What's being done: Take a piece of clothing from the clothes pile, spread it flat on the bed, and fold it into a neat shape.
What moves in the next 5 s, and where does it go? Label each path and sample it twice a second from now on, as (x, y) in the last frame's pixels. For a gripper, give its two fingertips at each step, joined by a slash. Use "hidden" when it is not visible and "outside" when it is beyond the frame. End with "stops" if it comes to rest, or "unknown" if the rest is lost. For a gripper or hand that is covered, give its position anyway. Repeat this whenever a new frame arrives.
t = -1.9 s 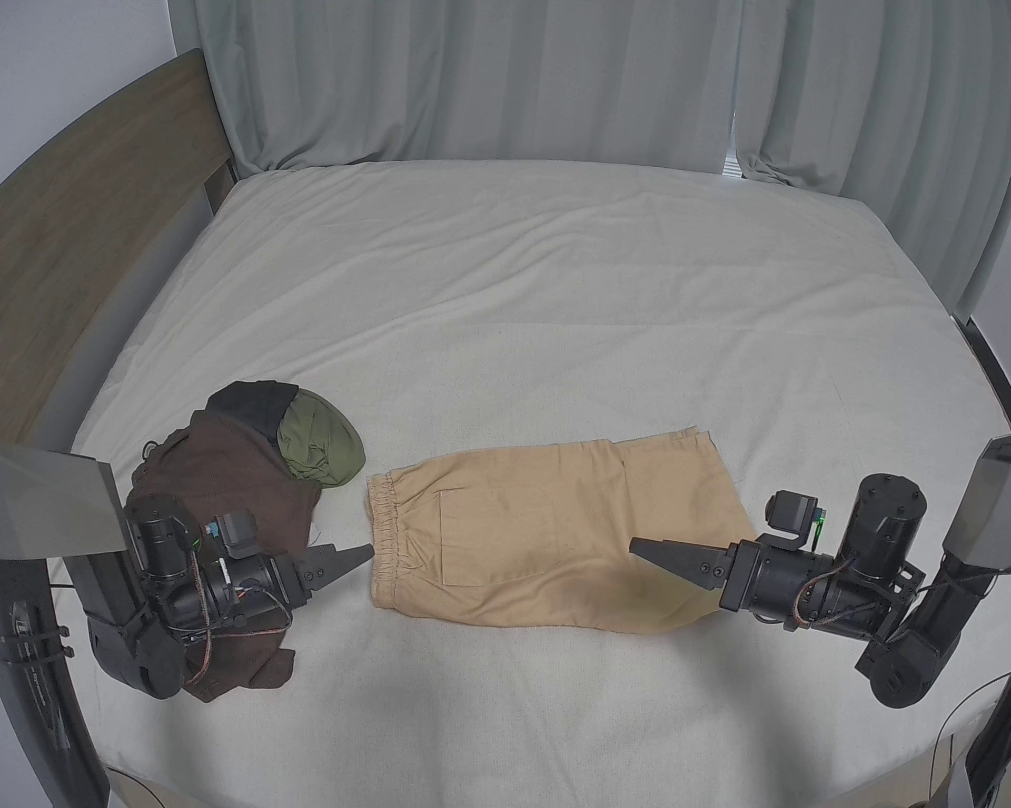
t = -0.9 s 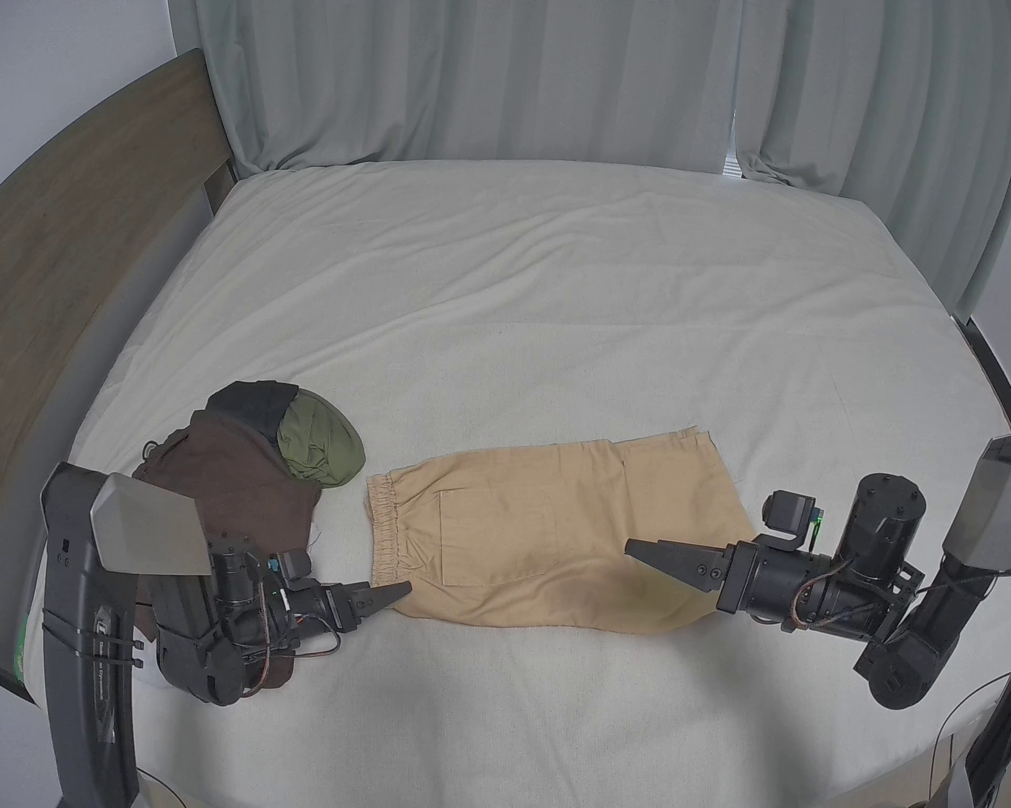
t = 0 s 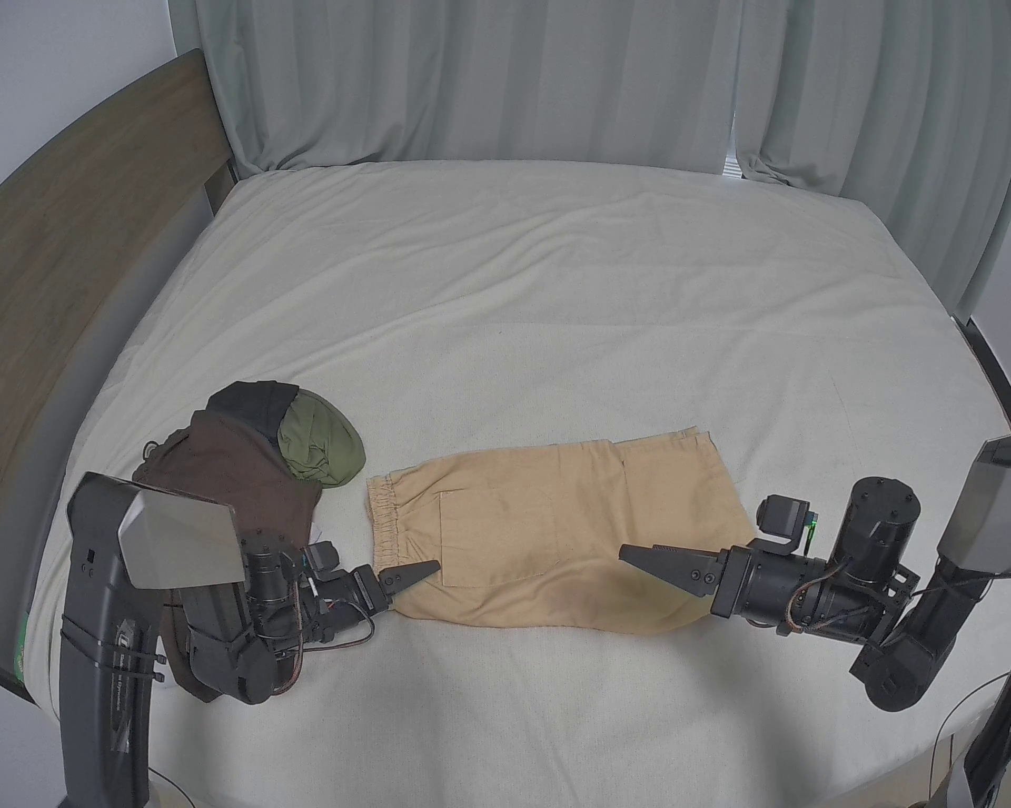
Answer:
tan shorts: (559, 533) (559, 533) (555, 533) (548, 532) (542, 533) (525, 536) (509, 540) (496, 543) (489, 545) stops
robot's left gripper: (403, 587)/(437, 568) (417, 568)/(431, 559) (411, 561)/(418, 557) (395, 547)/(403, 543) (384, 545)/(393, 544) (365, 536)/(373, 534) (341, 536)/(350, 535) (332, 541)/(340, 540) (325, 542)/(333, 541) (305, 540)/(313, 540) (316, 529)/(325, 530)

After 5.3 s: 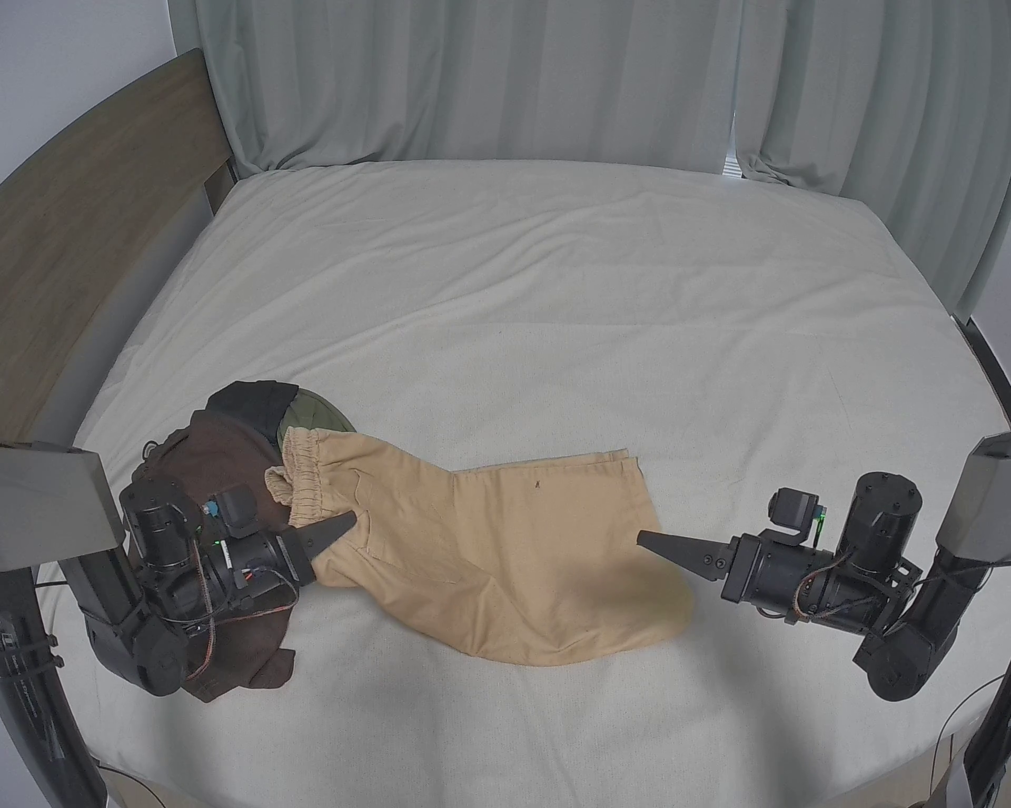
tan shorts: (491, 548) (513, 546) (529, 545) (545, 544) (561, 545) (569, 550) (570, 554) (574, 558) stops
robot's left gripper: (343, 515)/(352, 516) (393, 502)/(403, 504) (441, 504)/(451, 506) (479, 504)/(490, 505) (541, 512)/(551, 513) (583, 528)/(594, 530) (594, 537)/(605, 538) (567, 524)/(622, 532) (500, 509)/(555, 522) (395, 518)/(447, 545) (251, 511)/(302, 561)
robot's right gripper: (643, 533)/(674, 536) (661, 525)/(694, 522) (669, 516)/(702, 516) (680, 507)/(713, 509) (692, 488)/(724, 493) (704, 464)/(735, 473) (705, 461)/(736, 470) (702, 466)/(733, 475) (693, 481)/(725, 488) (680, 498)/(716, 502) (675, 516)/(713, 514)

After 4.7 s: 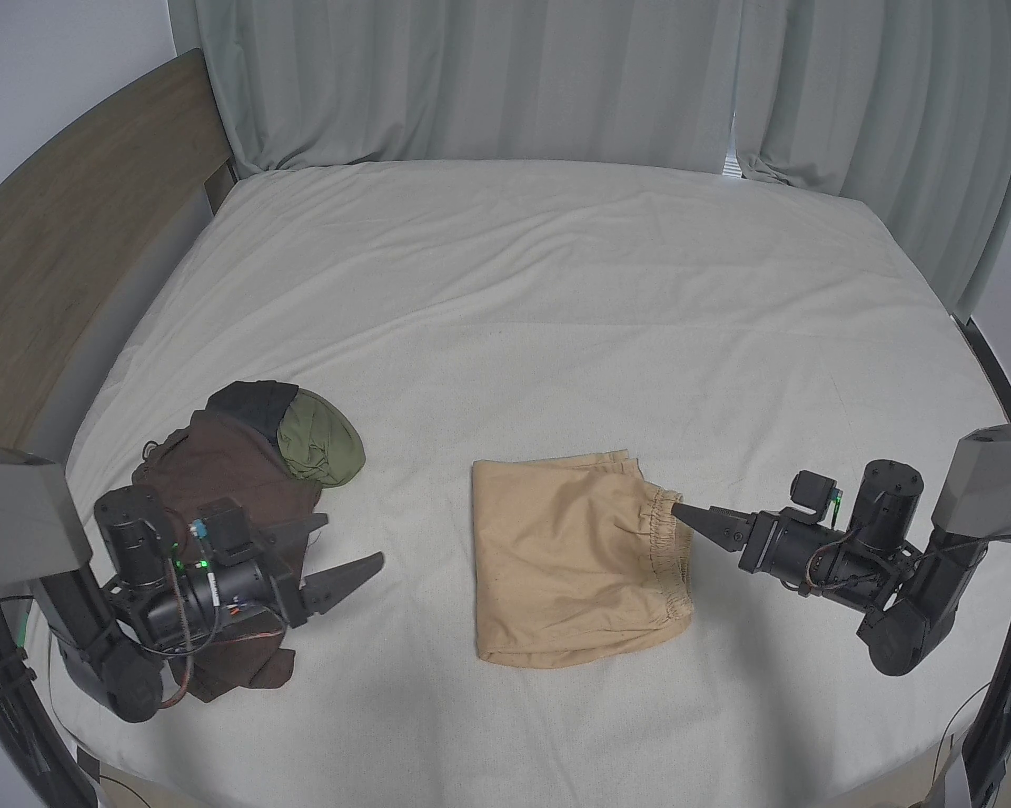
tan shorts: (577, 560) (577, 560) (577, 560) (577, 560) (576, 560) (575, 560) (574, 560) (573, 560) (568, 554) (562, 531) (557, 496)
robot's left gripper: (331, 517)/(385, 557) (219, 507)/(271, 559) (196, 515)/(249, 564) (191, 520)/(244, 570) (192, 526)/(245, 576) (193, 530)/(246, 581) stops
robot's right gripper: (677, 503)/(713, 506) (675, 531)/(714, 526) (667, 582)/(710, 576) (656, 599)/(701, 597) (632, 591)/(674, 603) (603, 573)/(642, 594) (617, 587)/(628, 592) (616, 589)/(625, 593) (608, 563)/(616, 568) (600, 520)/(608, 525) (595, 457)/(601, 463)

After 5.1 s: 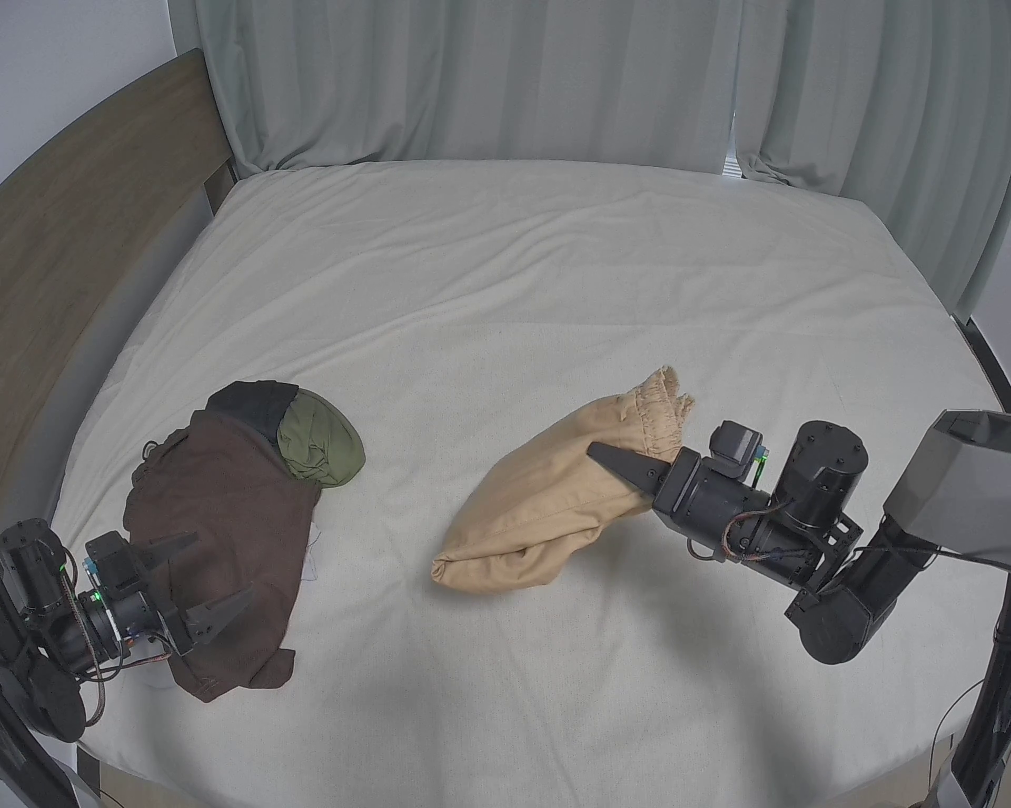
tan shorts: (556, 488) (540, 434) (531, 360) (533, 331) (536, 321) (540, 387) (547, 437) (548, 448) (549, 451) stops
robot's right gripper: (594, 444)/(600, 451) (578, 380)/(583, 389) (566, 304)/(570, 315) (559, 289)/(563, 300) (577, 253)/(580, 264) (571, 338)/(575, 347) (581, 424)/(585, 431) (580, 457)/(586, 465) (573, 497)/(602, 518) (534, 562)/(572, 570) (511, 479)/(544, 488)

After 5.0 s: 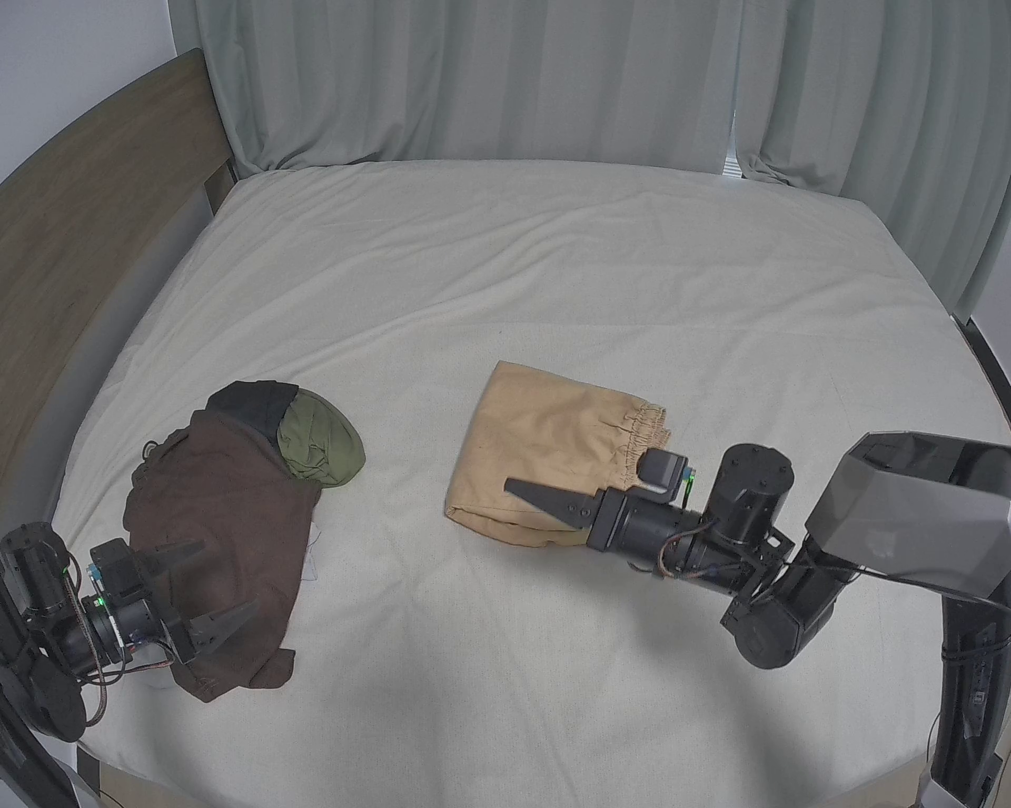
robot's left gripper: (202, 542)/(253, 597) (206, 546)/(257, 601) (206, 546)/(257, 601) (207, 546)/(258, 602) (223, 548)/(272, 614) (266, 548)/(314, 651) (280, 592)/(334, 730) (226, 682)/(287, 798) (98, 680)/(180, 765) (50, 665)/(128, 720) (42, 676)/(112, 706)
robot's right gripper: (511, 479)/(544, 488) (553, 411)/(582, 430) (581, 441)/(609, 459) (588, 429)/(618, 448) (663, 394)/(717, 386) (814, 429)/(871, 406) (930, 532)/(977, 488) (960, 648)/(1009, 590) (955, 672)/(1007, 630) stops

